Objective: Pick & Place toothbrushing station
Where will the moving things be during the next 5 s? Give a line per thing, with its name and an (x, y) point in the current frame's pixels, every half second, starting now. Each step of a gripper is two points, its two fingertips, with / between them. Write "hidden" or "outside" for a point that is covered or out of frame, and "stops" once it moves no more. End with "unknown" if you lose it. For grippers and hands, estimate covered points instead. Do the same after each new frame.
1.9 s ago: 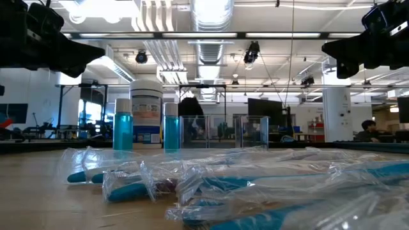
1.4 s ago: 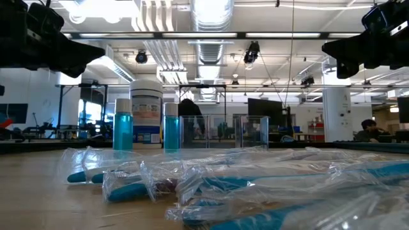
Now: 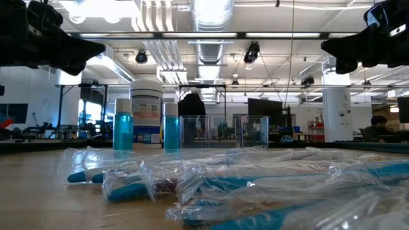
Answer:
small blue mouthwash bottle: (123, 125) (123, 125) (123, 125) (123, 125) (123, 125) (123, 125) (123, 125) (123, 125) (124, 125) (125, 125) (122, 116)
robot's left gripper: (107, 61)/(106, 60) (125, 3)/(125, 3) (161, 14)/(161, 12) (157, 24)/(150, 15) (158, 44)/(150, 38) (139, 78)/(129, 74) (131, 100)/(116, 99) (137, 102)/(118, 102) (137, 107)/(117, 108) (135, 108)/(121, 108) (139, 96)/(130, 96)
robot's right gripper: (323, 46)/(321, 47) (321, 48)/(320, 49) (322, 59)/(320, 60) (321, 52)/(320, 53) stops

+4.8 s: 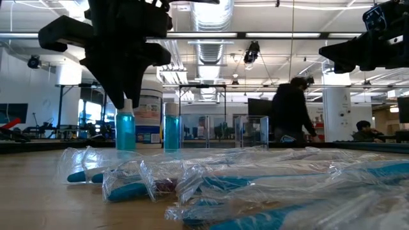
small blue mouthwash bottle: (125, 125) (116, 103) (107, 80) (113, 58) (163, 38) (210, 43) (218, 83) (216, 110) (217, 125) (216, 129) (215, 129)
robot's left gripper: (136, 108)/(125, 108) (135, 48)/(128, 44) (101, 55)/(96, 49) (100, 61)/(97, 54) (157, 3)/outside (211, 31)/(213, 28) (219, 73)/(220, 71) (219, 95)/(221, 94) (217, 114)/(218, 113) (217, 118)/(218, 118) (217, 120)/(219, 120)

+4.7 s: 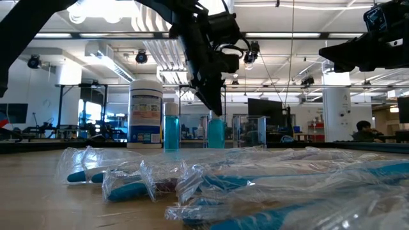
robot's left gripper: (217, 119)/(219, 119) (220, 113)/(223, 112) (207, 60)/(208, 56) (186, 26)/(186, 26) (154, 46)/(153, 46) (136, 58)/(136, 58) (123, 56)/(123, 55) (120, 59)/(120, 59) (147, 28)/(147, 28) (183, 31)/(182, 29) (195, 51)/(193, 51)

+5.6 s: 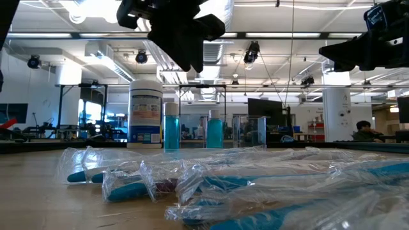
small blue mouthwash bottle: (171, 127) (171, 127) (171, 127) (171, 127) (172, 127) (171, 112) (159, 60) (143, 79) (134, 92) (140, 81) (169, 58)
robot's left gripper: (200, 70)/(189, 69) (187, 91)/(168, 91) (183, 108)/(165, 110) (180, 114)/(163, 116) (178, 116)/(168, 117) (176, 96)/(167, 96) (157, 48)/(151, 44) (137, 60)/(133, 54) (124, 85)/(120, 80) (129, 77)/(126, 72) (160, 41)/(160, 36)

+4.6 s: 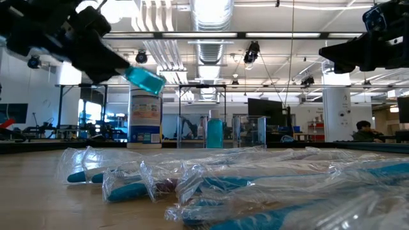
small blue mouthwash bottle: (141, 79) (176, 52) (217, 80) (221, 101) (214, 114) (210, 125) (211, 127) (211, 129) stops
robot's left gripper: (133, 69)/(130, 64) (170, 41)/(171, 37) (216, 65)/(218, 63) (219, 88)/(221, 87) (211, 100)/(214, 100) (209, 114)/(211, 113) (210, 120)/(212, 119) (213, 120)/(216, 120) (219, 101)/(222, 99) (216, 71)/(217, 70) (180, 105)/(180, 105)
robot's right gripper: (321, 52)/(320, 52) (321, 52)/(320, 52) (321, 52)/(320, 53) (321, 52)/(320, 53) (321, 53)/(320, 53) (321, 51)/(320, 52) (321, 47)/(319, 48) (321, 47)/(319, 48) (321, 48)/(319, 48) (314, 65)/(313, 66) (303, 82)/(303, 83)

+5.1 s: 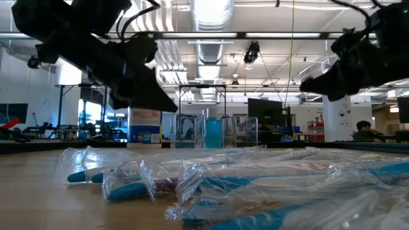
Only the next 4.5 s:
robot's left gripper: (177, 109)/(177, 109) (170, 118)/(170, 118) (172, 122)/(172, 122) (172, 123)/(172, 123) (172, 125)/(172, 125) (177, 114)/(177, 114) (168, 43)/(168, 42) (154, 55)/(154, 55) (145, 66)/(145, 66) (143, 65)/(143, 65)
robot's right gripper: (300, 89)/(300, 90) (283, 116)/(283, 117) (258, 133)/(259, 133) (254, 126)/(255, 126) (256, 127)/(256, 128) (266, 115)/(266, 115) (287, 54)/(286, 56) (329, 33)/(328, 34) outside outside

